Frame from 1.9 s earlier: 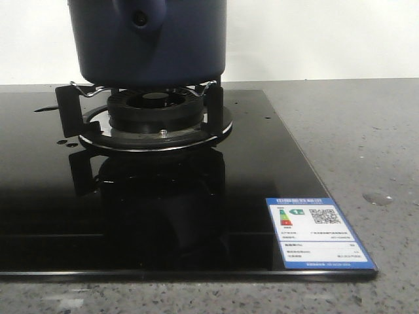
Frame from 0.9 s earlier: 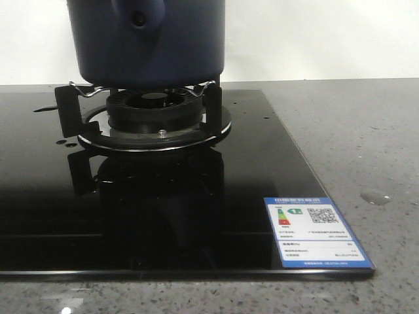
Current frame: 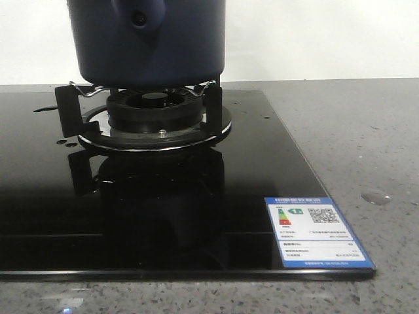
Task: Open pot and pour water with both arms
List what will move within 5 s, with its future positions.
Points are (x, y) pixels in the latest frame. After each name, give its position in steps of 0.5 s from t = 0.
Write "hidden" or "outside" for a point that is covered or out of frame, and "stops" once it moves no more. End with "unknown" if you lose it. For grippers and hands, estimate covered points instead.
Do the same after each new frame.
light blue bowl: hidden hidden (395, 42) (397, 88) (395, 110) (395, 128) stops

